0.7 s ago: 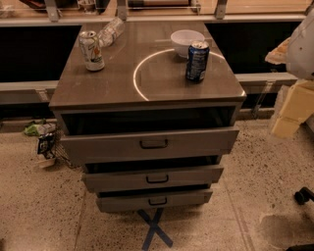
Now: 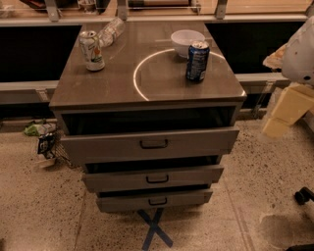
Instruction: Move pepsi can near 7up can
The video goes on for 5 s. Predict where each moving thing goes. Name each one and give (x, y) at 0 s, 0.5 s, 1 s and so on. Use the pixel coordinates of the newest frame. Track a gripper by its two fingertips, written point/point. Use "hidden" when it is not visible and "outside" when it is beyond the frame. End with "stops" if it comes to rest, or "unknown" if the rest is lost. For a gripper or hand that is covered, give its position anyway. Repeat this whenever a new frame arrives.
blue pepsi can: (197, 61) (197, 61) (197, 61) (197, 61) (197, 61) (197, 61) (197, 61) (197, 61) (197, 61) (197, 61) (191, 61)
robot gripper: (264, 137)/(264, 63) (249, 128)/(264, 65) (237, 120)/(261, 64) (226, 109)/(257, 61) (217, 95)/(254, 55) (205, 75)/(242, 42) (198, 68)/(236, 37) (193, 66)/(232, 37) (185, 69)/(222, 41) (178, 69)/(210, 46) (175, 58)/(189, 44)

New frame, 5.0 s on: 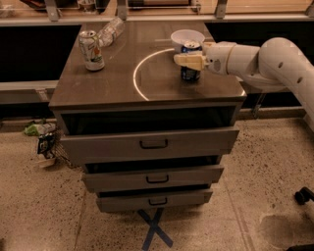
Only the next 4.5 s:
blue pepsi can: (191, 61) (173, 55) (153, 50) (134, 47) (120, 50) (115, 52) (110, 54) (107, 58) stops
robot gripper: (175, 58)/(189, 44) (158, 50)/(172, 37) (139, 44)/(152, 33) (120, 42)/(134, 31) (105, 45)/(119, 33) (99, 47)/(114, 35) (93, 50)/(109, 37) (90, 55)/(111, 38) (108, 60)/(136, 37) (126, 62)/(155, 35)

